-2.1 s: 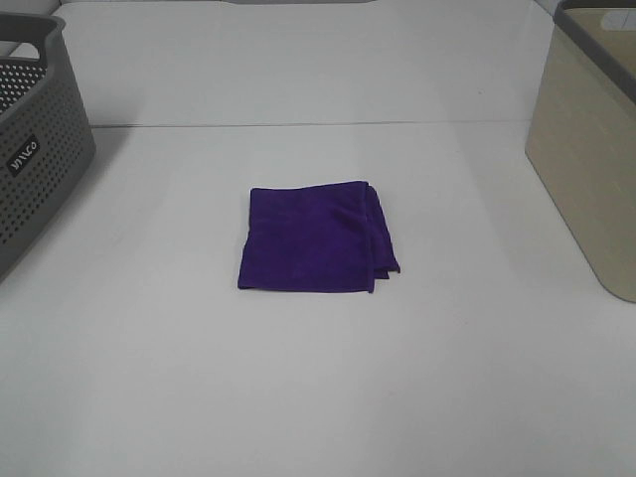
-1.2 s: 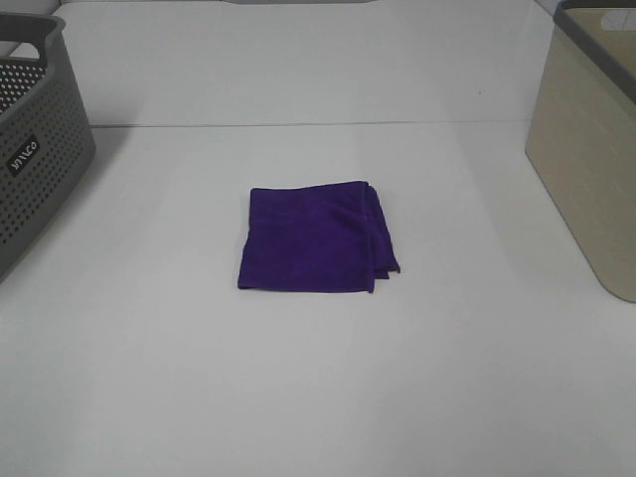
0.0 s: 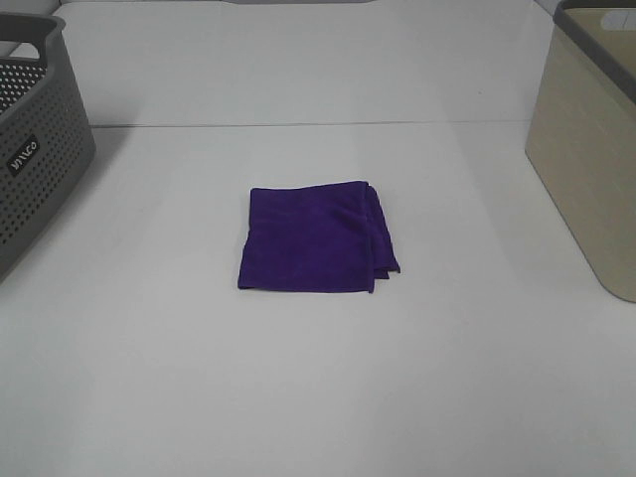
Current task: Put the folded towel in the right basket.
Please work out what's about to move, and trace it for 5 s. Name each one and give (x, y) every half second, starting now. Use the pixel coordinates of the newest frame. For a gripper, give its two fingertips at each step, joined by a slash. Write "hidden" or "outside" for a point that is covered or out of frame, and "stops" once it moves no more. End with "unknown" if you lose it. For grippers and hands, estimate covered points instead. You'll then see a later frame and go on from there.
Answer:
folded purple towel: (314, 237) (314, 237) (314, 237) (314, 237) (314, 237) (314, 237) (314, 237) (314, 237) (314, 237) (312, 238) (290, 240)
black robot gripper: outside outside outside outside outside outside (444, 147)/(536, 180) (385, 198)/(460, 226) (356, 221)/(421, 245) (338, 220)/(401, 242) (303, 231)/(351, 248)

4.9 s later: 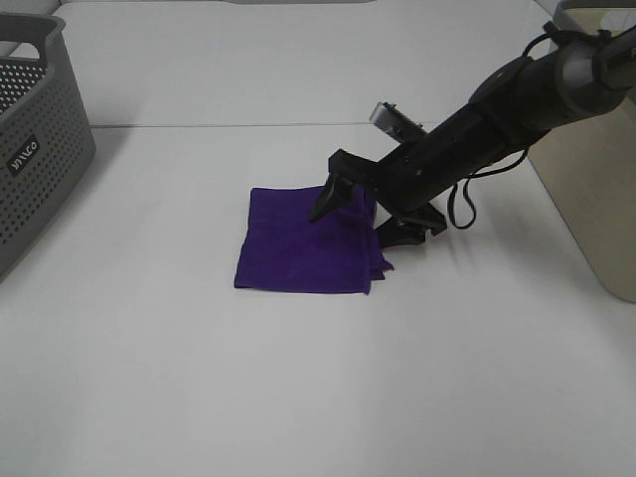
folded purple towel: (310, 240) (240, 242) (250, 224) (323, 80) hidden hidden hidden hidden hidden hidden hidden
black robot gripper: (312, 220)/(376, 242) (281, 260)/(289, 262) (288, 225)/(296, 227) (341, 40)/(350, 46) outside outside outside outside outside outside outside

